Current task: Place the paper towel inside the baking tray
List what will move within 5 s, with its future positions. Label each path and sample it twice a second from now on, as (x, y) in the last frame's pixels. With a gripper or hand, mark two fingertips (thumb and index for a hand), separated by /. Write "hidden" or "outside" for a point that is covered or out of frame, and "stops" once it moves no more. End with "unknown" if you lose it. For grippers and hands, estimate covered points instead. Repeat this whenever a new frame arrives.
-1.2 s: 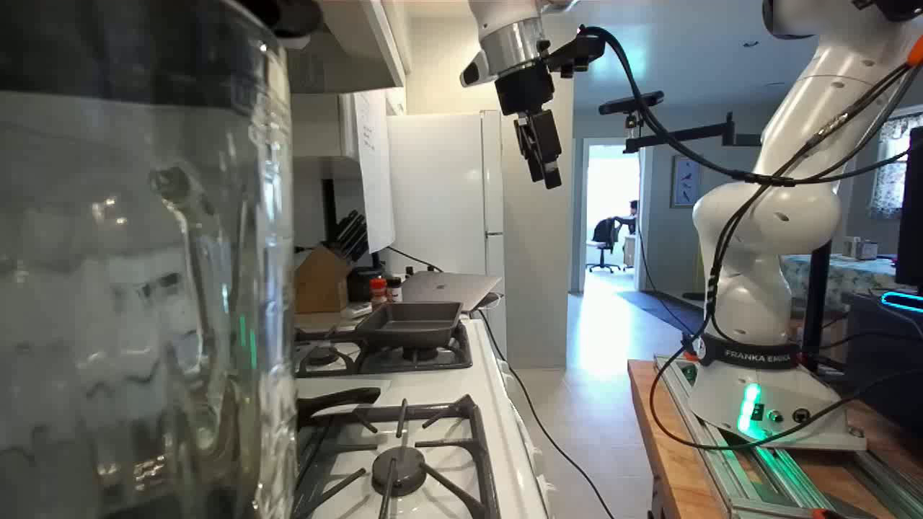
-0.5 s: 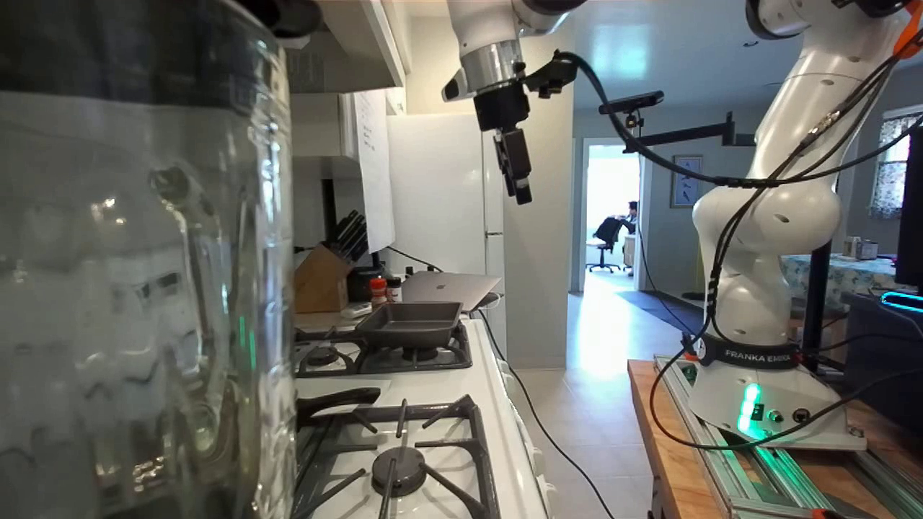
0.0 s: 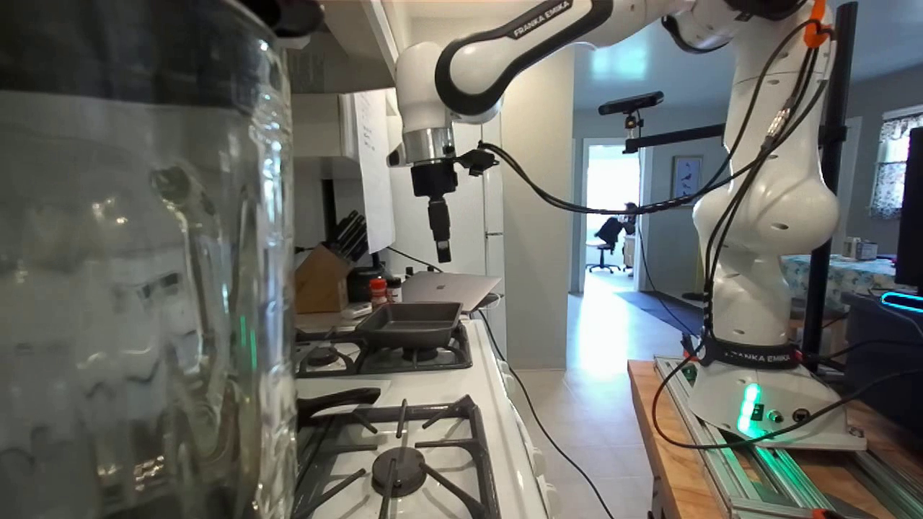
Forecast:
white paper towel: (323, 391) (323, 391) (323, 391) (323, 391) (323, 391) (323, 391) (323, 391) (323, 391) (321, 389) (317, 386) (326, 360)
gripper: (444, 252)/(445, 261) (419, 286)/(421, 293) (416, 295)/(421, 301) (392, 351)/(395, 356) (382, 372)/(380, 378) (381, 376)/(371, 382) (383, 378)/(369, 386) (378, 384)/(365, 391) (373, 385)/(362, 390) (356, 385)/(353, 386) (363, 373)/(363, 373)

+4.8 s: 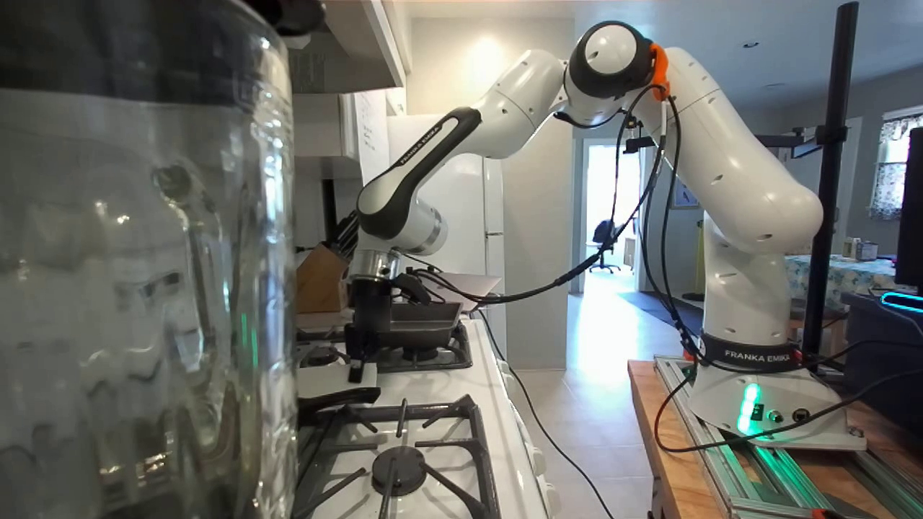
white paper towel: (316, 383) (340, 326) (374, 277) (405, 299) (412, 309) (410, 308) (407, 310) stops
human hand: outside outside (888, 195)/(861, 209) (889, 209)/(866, 222) (882, 219)/(860, 230) (874, 233)/(851, 241) (872, 231)/(847, 238) (875, 215)/(851, 222) outside outside outside
gripper: (356, 383)/(356, 383) (379, 313)/(379, 313) (420, 245)/(420, 245) (449, 276)/(449, 276) (456, 293)/(456, 293) (452, 293)/(452, 293) (457, 303)/(457, 303) (461, 302)/(454, 302) (462, 268)/(448, 273) (455, 243)/(436, 245) (453, 216)/(431, 217)

